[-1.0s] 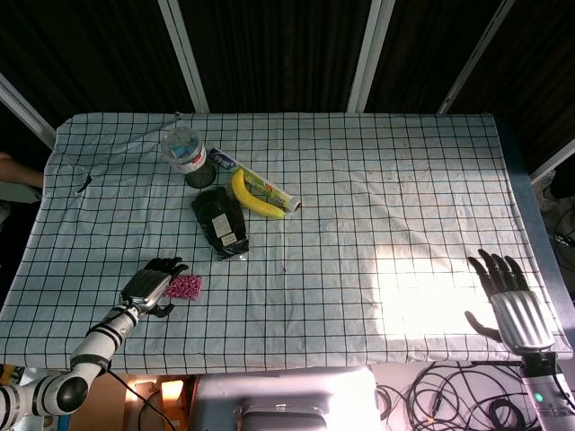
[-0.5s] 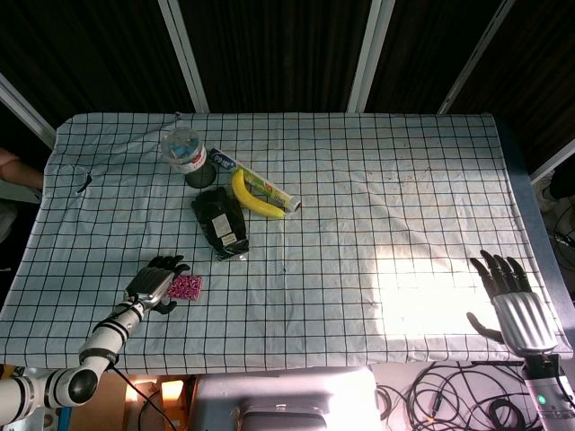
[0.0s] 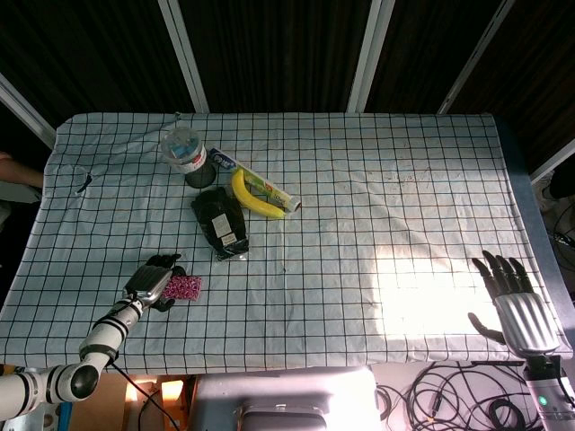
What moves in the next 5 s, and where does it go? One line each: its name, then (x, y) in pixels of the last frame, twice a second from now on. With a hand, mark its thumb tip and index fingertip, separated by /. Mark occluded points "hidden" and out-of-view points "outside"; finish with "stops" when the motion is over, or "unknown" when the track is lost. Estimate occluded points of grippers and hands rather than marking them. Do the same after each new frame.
pink patterned playing card: (182, 286) (181, 286) (154, 279) (126, 276) stops
pink patterned playing card: hidden hidden (181, 287) (181, 287) (181, 287) (181, 287) (181, 287) (181, 288) (171, 290) (143, 297) (137, 305)
left robot hand: (174, 301)/(184, 274) (172, 299)/(182, 274) (148, 292)/(157, 266) (125, 291)/(131, 261) (141, 297)/(151, 255) (169, 299)/(182, 262) (171, 302)/(184, 270) (171, 301)/(182, 275) (163, 302)/(172, 276) (136, 311)/(145, 283) (125, 321)/(133, 286)

